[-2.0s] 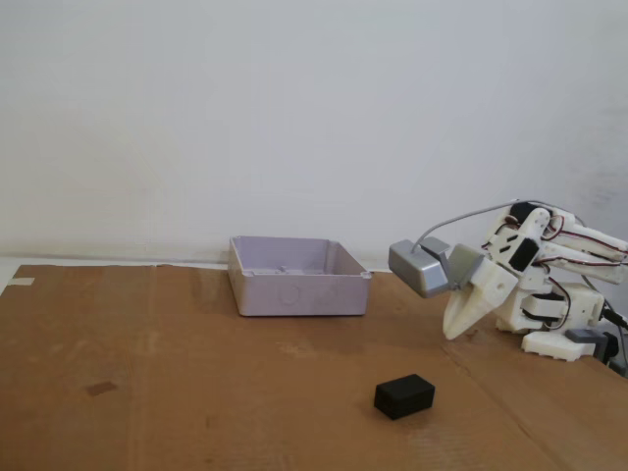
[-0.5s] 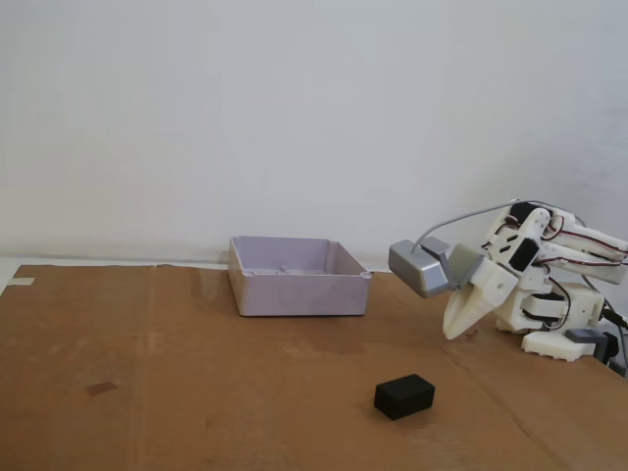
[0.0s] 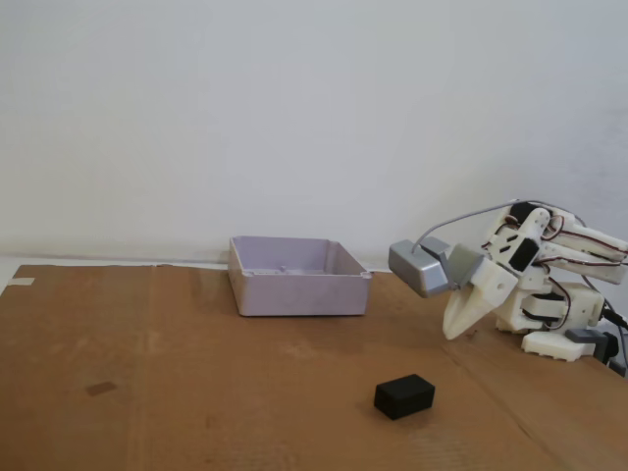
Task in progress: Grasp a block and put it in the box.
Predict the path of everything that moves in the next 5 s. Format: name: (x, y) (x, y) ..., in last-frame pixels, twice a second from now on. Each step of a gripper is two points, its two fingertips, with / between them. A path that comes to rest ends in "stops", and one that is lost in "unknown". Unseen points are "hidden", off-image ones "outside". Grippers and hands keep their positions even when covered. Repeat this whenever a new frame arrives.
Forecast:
gripper: (446, 334)/(446, 334) (446, 334)/(446, 334) (446, 334)/(446, 334) (445, 333)/(445, 333) (431, 323)/(431, 323) (405, 283)/(405, 283) (407, 255)/(407, 255) (418, 223)/(418, 223) (407, 230)/(407, 230) (414, 276)/(414, 276) (424, 299)/(424, 299)

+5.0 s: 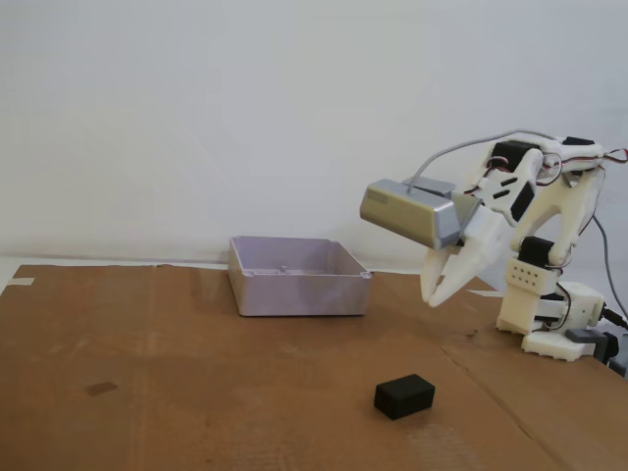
gripper: (424, 299)/(424, 299) (424, 299)/(424, 299) (418, 311)/(399, 290) (430, 315)/(390, 276) (436, 328)/(396, 289) (443, 349)/(399, 315) (438, 363)/(394, 330) (426, 381)/(379, 352) (426, 393)/(377, 369) (424, 403)/(375, 382) (418, 407)/(368, 385)

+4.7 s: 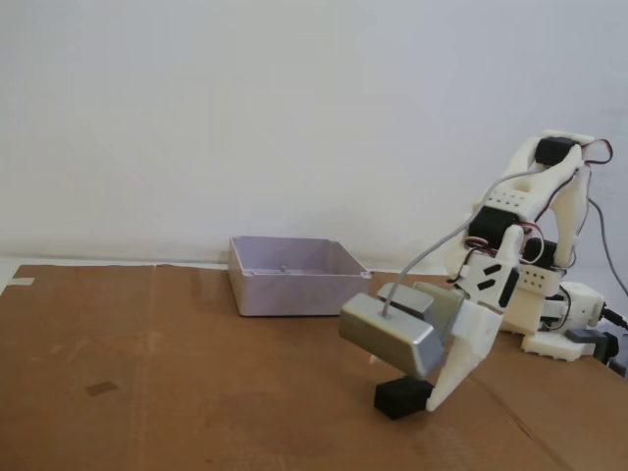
black block: (404, 396) (404, 397) (404, 397) (404, 397) (401, 395) (403, 398) (403, 398) (403, 398) (388, 384) (360, 344) (342, 280)
gripper: (423, 403)/(374, 381) (415, 410)/(365, 389) (415, 412)/(365, 390) (413, 415)/(374, 398) (408, 413)/(387, 403) (408, 413)/(393, 406) (408, 413)/(393, 406) (407, 412)/(392, 405) (395, 399)/(379, 389) (359, 364)/(343, 350) (343, 285)/(329, 266)

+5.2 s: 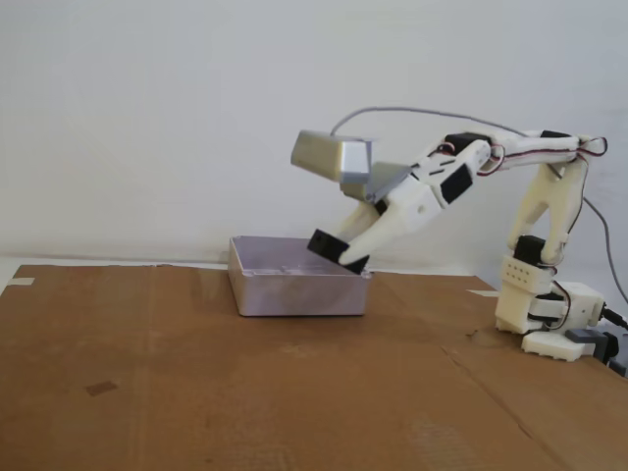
black block: (339, 251) (316, 214) (304, 197) (306, 196) (308, 200) (306, 231) (302, 255) (302, 265) (303, 270) (302, 268) (300, 280)
gripper: (335, 255)/(323, 234) (309, 217)/(299, 197) (297, 198)/(290, 180) (300, 191)/(294, 174) (299, 204)/(292, 189) (297, 238)/(288, 223) (295, 259)/(285, 245) (294, 270)/(284, 256) (294, 273)/(285, 259) (293, 272)/(284, 259) (293, 272)/(279, 251)

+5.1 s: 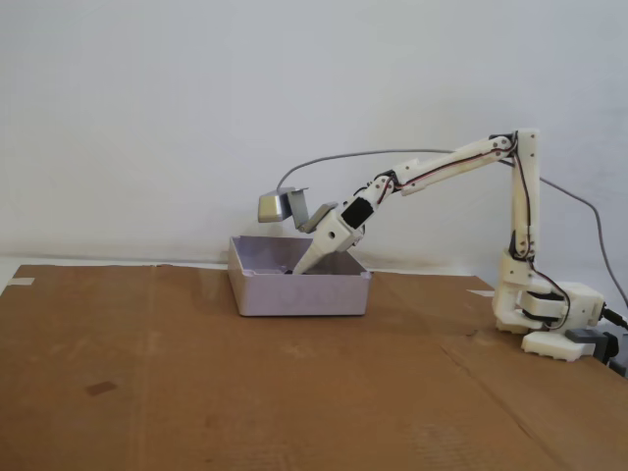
gripper: (293, 272)/(277, 248) (294, 272)/(276, 247) (287, 251)/(270, 223) (284, 212)/(271, 180) (287, 193)/(277, 163) (300, 159)/(300, 158) (314, 173)/(314, 173) (342, 195)/(342, 195) (368, 208)/(368, 208) (384, 230)/(384, 230) (390, 245)/(390, 245)

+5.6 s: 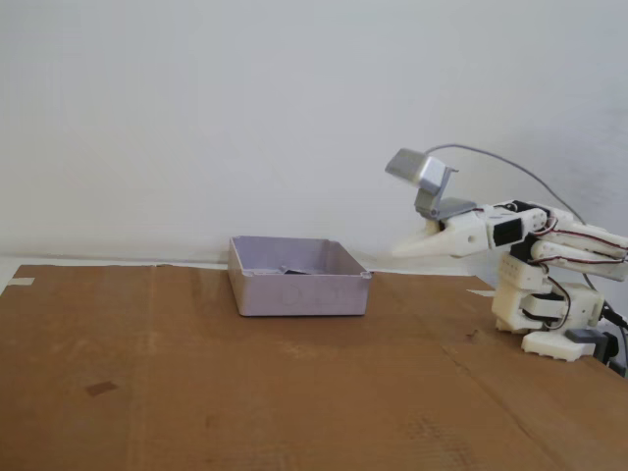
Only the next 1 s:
gripper: (392, 255)/(392, 255) (414, 308)/(414, 308) (438, 330)/(438, 330)

